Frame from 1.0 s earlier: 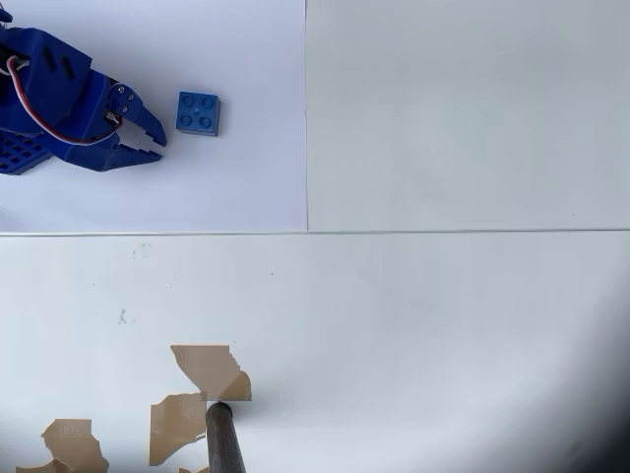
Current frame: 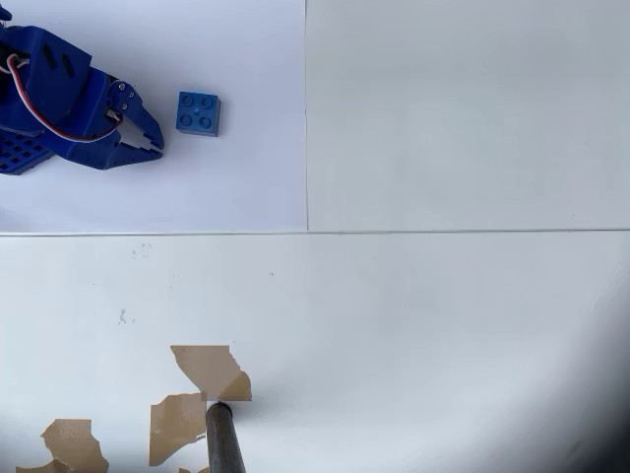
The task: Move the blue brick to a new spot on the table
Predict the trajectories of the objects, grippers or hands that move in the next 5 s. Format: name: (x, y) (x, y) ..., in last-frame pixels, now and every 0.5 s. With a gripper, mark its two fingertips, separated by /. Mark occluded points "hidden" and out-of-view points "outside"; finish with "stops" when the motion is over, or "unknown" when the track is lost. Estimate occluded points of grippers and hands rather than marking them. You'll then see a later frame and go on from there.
gripper: (161, 153)/(161, 153) (161, 153)/(161, 153) (161, 155)/(161, 154) (154, 157)/(154, 157) (156, 137)/(160, 128) (193, 161)/(214, 101) (208, 138)/(227, 78) (201, 134)/(210, 107) (233, 128)/(242, 102) (341, 80)/(351, 51) (394, 87)/(402, 58)

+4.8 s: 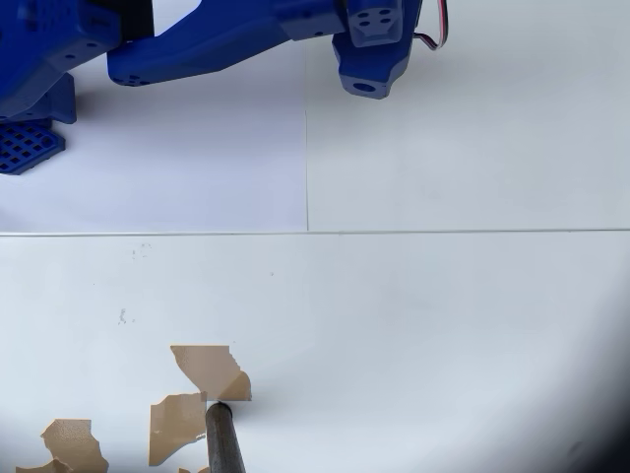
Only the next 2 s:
gripper: (380, 83)/(389, 55) (393, 115)/(402, 89) (393, 132)/(415, 79) (292, 84)/(304, 51) (169, 113)/(169, 113)

